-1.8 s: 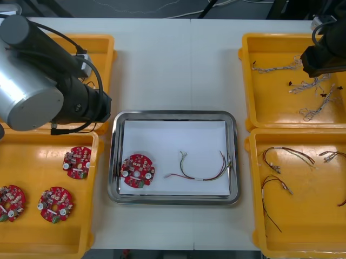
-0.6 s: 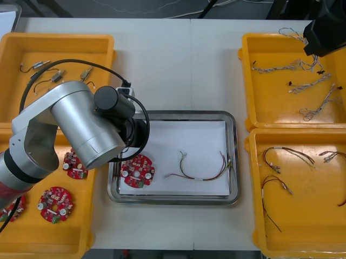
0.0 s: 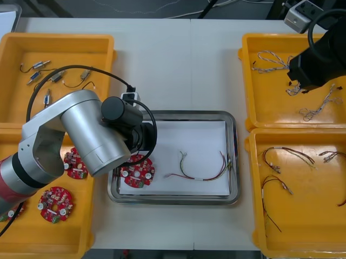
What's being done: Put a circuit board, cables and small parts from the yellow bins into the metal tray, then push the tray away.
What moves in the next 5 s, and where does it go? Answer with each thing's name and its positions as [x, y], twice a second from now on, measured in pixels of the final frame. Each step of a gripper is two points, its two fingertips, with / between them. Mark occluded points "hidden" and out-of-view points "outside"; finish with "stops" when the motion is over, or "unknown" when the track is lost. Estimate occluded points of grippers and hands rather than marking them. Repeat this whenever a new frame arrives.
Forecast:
grey twisted cable: [285, 67] [287, 73] [289, 77] [291, 78] [289, 79] [273, 87] [238, 110] [203, 138] [195, 144] [193, 141] [192, 139]
robot's left gripper: [144, 139]/[138, 139] [142, 135]/[137, 135] [142, 136]/[137, 136] [142, 135]/[136, 136] [146, 136]/[129, 136] [140, 124]/[122, 126] [124, 100]/[106, 105] [96, 97]/[78, 102] [53, 90]/[34, 97] [24, 80]/[5, 91] [31, 86]/[15, 98]
robot's right gripper: [290, 77]/[291, 77] [289, 90]/[290, 89] [296, 89]/[296, 88] [297, 89]/[297, 88] [295, 90]/[295, 90] [287, 92]/[287, 91] [240, 125]/[240, 124] [208, 143]/[208, 143] [204, 144]/[204, 144] [198, 141]/[198, 141] [196, 148]/[196, 136]

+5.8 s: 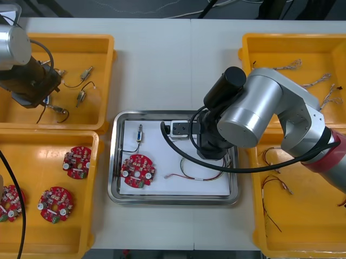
small brass-coloured solenoid: [59, 111] [59, 111] [59, 111] [59, 111] [59, 111] [59, 111] [59, 111] [58, 112] [56, 112] [46, 101] [34, 84]
robot's left gripper: [57, 91]/[45, 103] [56, 97]/[44, 109] [52, 96]/[41, 109] [60, 100]/[49, 112] [67, 102]/[56, 114] [65, 103]/[54, 114] [64, 103]/[55, 113] [61, 111]/[57, 114] [60, 110]/[57, 114] [55, 103]/[51, 106] [34, 74]/[30, 78]
robot's right gripper: [200, 151]/[200, 134] [214, 140]/[216, 123] [230, 116]/[241, 102] [247, 97]/[264, 89] [279, 96]/[298, 93] [313, 113]/[334, 112] [324, 135]/[345, 135] [329, 147]/outside stops

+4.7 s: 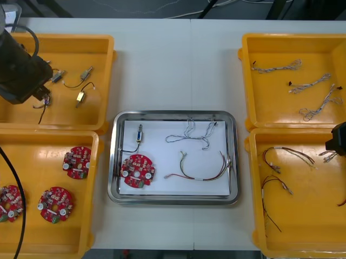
small brass-coloured solenoid: [42, 96] [30, 76] [62, 95] [88, 112] [114, 128] [135, 137] [146, 137] [151, 138] [152, 140] stops
robot's left gripper: [47, 94]/[42, 98] [36, 72]/[31, 77] [70, 91]/[65, 94] [115, 109]/[110, 111] [128, 127]/[123, 128] [144, 133]/[138, 133] [158, 130]/[152, 130] [157, 134]/[152, 134] [157, 137]/[152, 137] stops

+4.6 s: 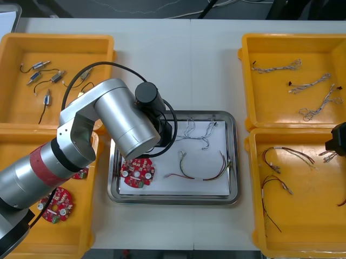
robot's left gripper: [157, 138]/[152, 138] [155, 139]/[150, 139] [159, 139]/[146, 139] [161, 138]/[144, 138] [161, 135]/[143, 136] [130, 126]/[112, 128] [88, 115]/[67, 119] [54, 122]/[33, 126] [45, 127]/[24, 128] stops
robot's right gripper: [327, 148]/outside [327, 148]/outside [327, 148]/outside [327, 148]/outside [327, 148]/outside [327, 149]/outside [308, 158]/[328, 159] [262, 169]/[279, 162] [229, 173]/[242, 160] [192, 189]/[201, 171] [173, 203]/[179, 184]

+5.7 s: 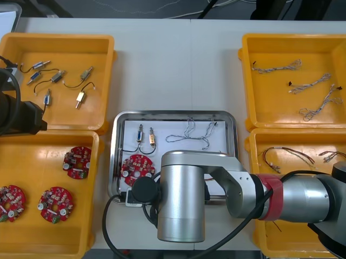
small blue and silver solenoid: [138, 137] [138, 137] [138, 136] [138, 130] [139, 118] [139, 105] [141, 93] [143, 79] [142, 67] [141, 56] [141, 49]
small brass-coloured solenoid: [152, 141] [152, 141] [152, 140] [152, 133] [152, 121] [152, 108] [153, 95] [155, 82] [154, 70] [153, 59] [152, 51]
grey twisted cable: [192, 135] [192, 135] [192, 134] [192, 128] [191, 115] [191, 103] [191, 91] [192, 79] [191, 67] [189, 56] [188, 47]
metal tray with white liner: [174, 158] [174, 158] [173, 156] [173, 149] [173, 135] [172, 122] [173, 108] [174, 94] [172, 81] [171, 69] [172, 61]
round red circuit board: [137, 170] [137, 170] [137, 169] [137, 162] [138, 149] [138, 135] [139, 121] [140, 106] [140, 92] [139, 81] [140, 74]
multicoloured wire harness: [198, 169] [198, 169] [198, 168] [198, 161] [197, 147] [196, 133] [196, 120] [196, 105] [194, 92] [193, 80] [192, 72]
robot's right gripper: [170, 210]/[171, 191] [171, 211]/[172, 192] [172, 203]/[172, 195] [170, 196]/[170, 190] [166, 177]/[166, 172] [171, 165]/[171, 160] [171, 149]/[171, 145] [171, 132]/[171, 127] [172, 117]/[172, 113] [168, 104]/[169, 100] [169, 95]/[169, 91]

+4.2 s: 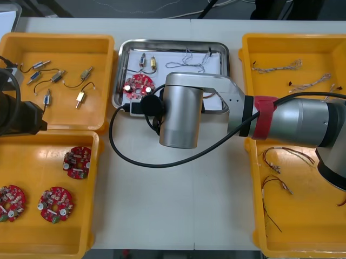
small blue and silver solenoid: [141, 63] [141, 52] [141, 47] stops
small brass-coloured solenoid: [153, 65] [152, 54] [152, 49] [152, 49] [152, 49] [152, 49] hidden [152, 49] stops
grey twisted cable: [189, 62] [188, 51] [188, 45] [187, 44] [187, 44] [187, 44] hidden [187, 44] stops
metal tray with white liner: [171, 76] [171, 64] [172, 58] stops
round red circuit board: [139, 87] [139, 77] [141, 72] stops
multicoloured wire harness: [193, 86] [192, 76] [192, 70] hidden hidden [192, 70] stops
robot's right gripper: [168, 112]/[169, 108] [169, 100]/[169, 96] [169, 93]/[170, 90] [169, 96]/[169, 86] [168, 100]/[169, 83] [167, 100]/[167, 82] [180, 103]/[184, 84] [220, 108]/[232, 91] [267, 109]/[285, 100] [304, 126]/[325, 125] [321, 144]/[343, 145]

